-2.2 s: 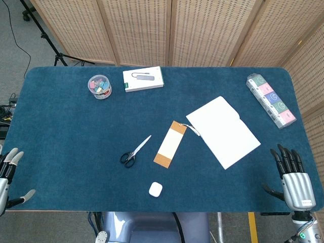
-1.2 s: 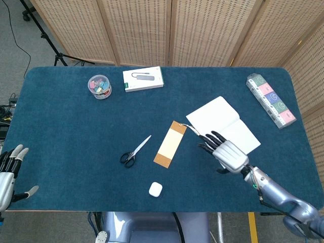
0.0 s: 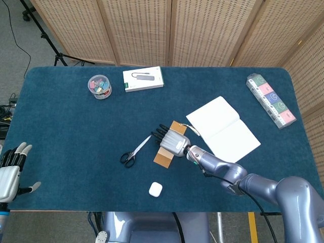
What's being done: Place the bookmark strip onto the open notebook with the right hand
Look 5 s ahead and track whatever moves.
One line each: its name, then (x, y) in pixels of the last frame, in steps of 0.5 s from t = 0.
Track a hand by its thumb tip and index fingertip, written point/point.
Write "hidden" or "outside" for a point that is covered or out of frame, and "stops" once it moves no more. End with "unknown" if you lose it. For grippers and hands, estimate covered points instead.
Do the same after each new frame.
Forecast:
tan and cream bookmark strip with tassel: (170, 144) (170, 144) (172, 145) (176, 131) (206, 109) (238, 103) (240, 119) (236, 127) (236, 129) (235, 131) (234, 134)
left robot hand: (40, 183)/(31, 146) (42, 183)/(34, 146) (42, 183)/(34, 146) (42, 185)/(34, 148) (43, 186)/(35, 149) (45, 187)/(39, 149) (47, 187)/(42, 149) stops
right robot hand: (168, 151)/(155, 140) (168, 147)/(158, 140) (171, 146)/(161, 139) (174, 133)/(164, 126) (203, 112)/(195, 103) (233, 106)/(227, 94) (236, 122)/(229, 111) (232, 128)/(225, 118) (231, 130)/(225, 120) (231, 132)/(224, 122) (228, 134)/(222, 124)

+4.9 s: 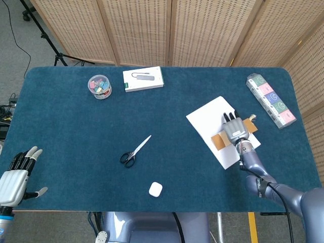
tan and cream bookmark strip with tassel: (234, 134) (230, 135) (228, 133) (228, 133) (228, 133) (228, 133) (228, 133) (229, 134) (231, 135) stops
right robot hand: (229, 134)/(223, 124) (225, 135)/(219, 125) (225, 136)/(219, 123) (223, 142)/(213, 121) (218, 145)/(210, 131) (221, 145)/(213, 135) (224, 144)/(216, 135) (224, 146)/(216, 138) (225, 148)/(217, 139) stops

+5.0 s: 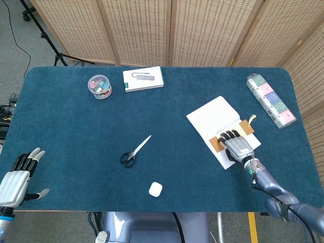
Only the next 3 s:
left robot hand: (49, 189)/(45, 151) (48, 189)/(44, 151) (49, 190)/(45, 152) (49, 190)/(46, 152) (49, 190)/(45, 152) (46, 191)/(42, 152) (43, 191)/(35, 153)
right robot hand: (226, 150)/(219, 141) (225, 150)/(217, 142) (223, 154)/(216, 143) (222, 155)/(214, 141) (224, 153)/(217, 135) (241, 159)/(240, 125) (259, 176)/(268, 141)

